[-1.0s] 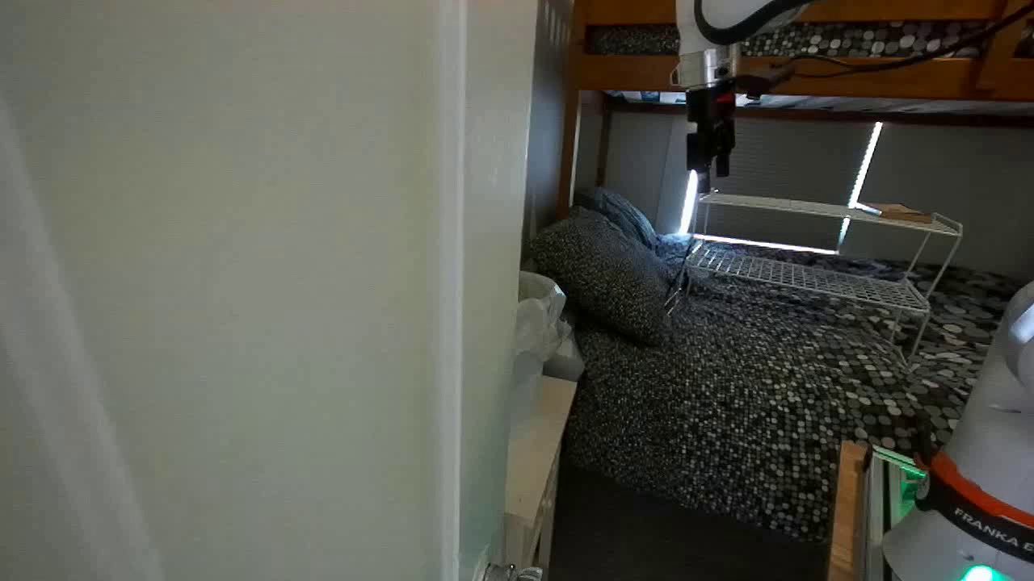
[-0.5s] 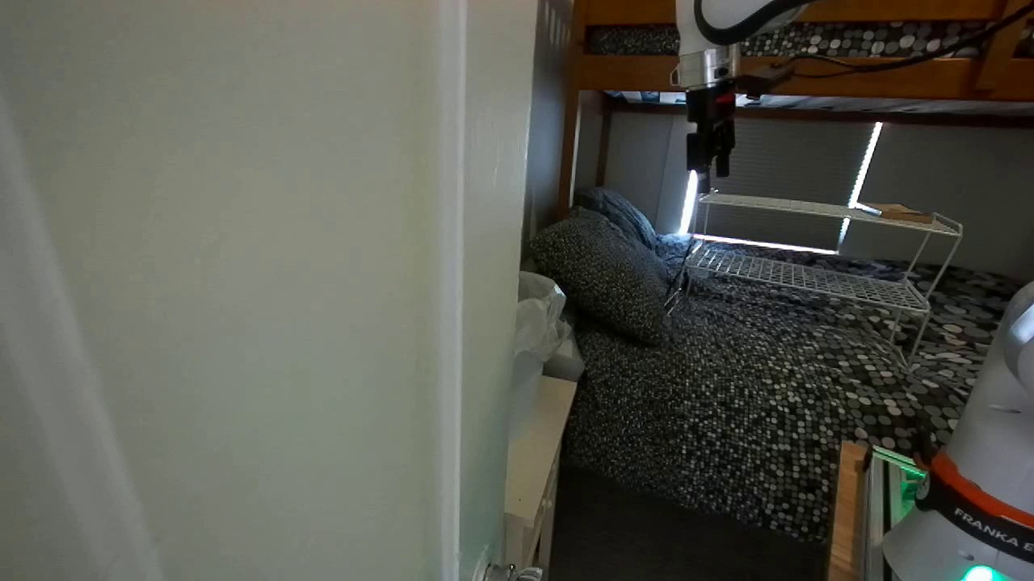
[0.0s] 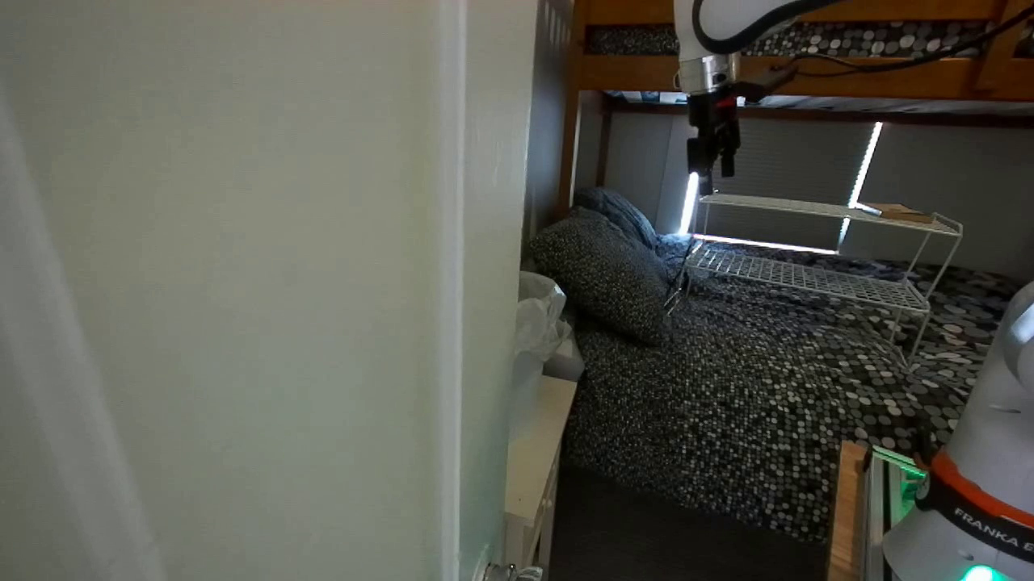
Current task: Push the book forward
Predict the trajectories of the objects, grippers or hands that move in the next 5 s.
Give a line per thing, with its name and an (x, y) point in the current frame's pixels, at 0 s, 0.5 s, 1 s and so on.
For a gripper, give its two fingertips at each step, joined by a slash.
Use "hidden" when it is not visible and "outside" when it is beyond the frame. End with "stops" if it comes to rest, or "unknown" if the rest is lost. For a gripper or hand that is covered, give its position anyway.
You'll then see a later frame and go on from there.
gripper: (728, 176)/(708, 194) (756, 185)/(733, 208) (795, 194)/(767, 215) (848, 150)/(812, 170) (884, 152)/(844, 169) (882, 153)/(842, 169) (894, 156)/(854, 175) (922, 169)/(881, 190) (901, 184)/(862, 202) (893, 191)/(853, 204) (898, 192)/(856, 197)

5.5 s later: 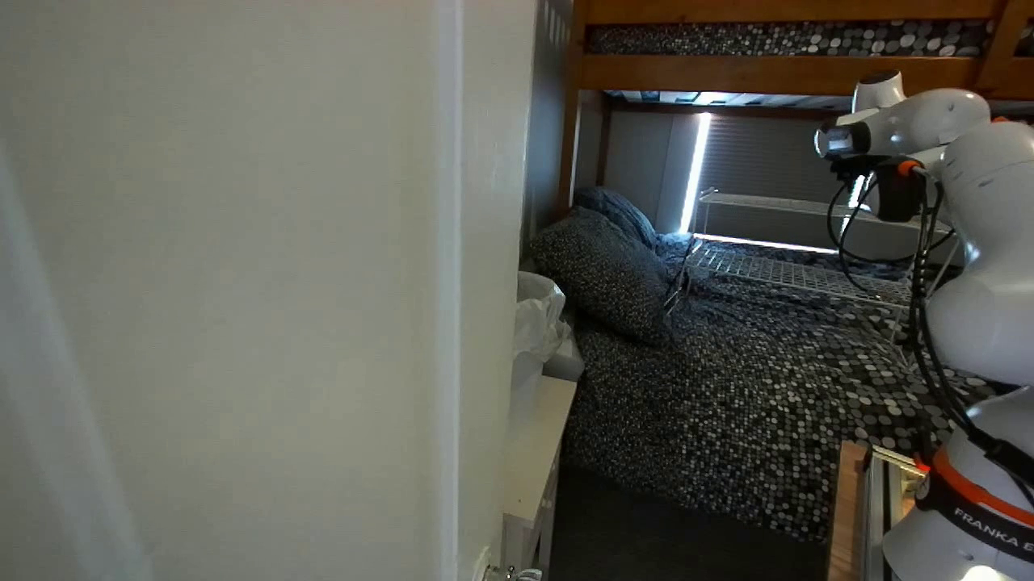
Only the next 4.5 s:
gripper: (889, 192)/(853, 190) (885, 188)/(873, 185) (884, 198)/(884, 198) (888, 203)/(887, 203) (894, 210)/(894, 210) (889, 208)/(888, 208) (874, 186)/(873, 186) (880, 158)/(879, 158) (899, 133)/(885, 137) (950, 90)/(915, 104)

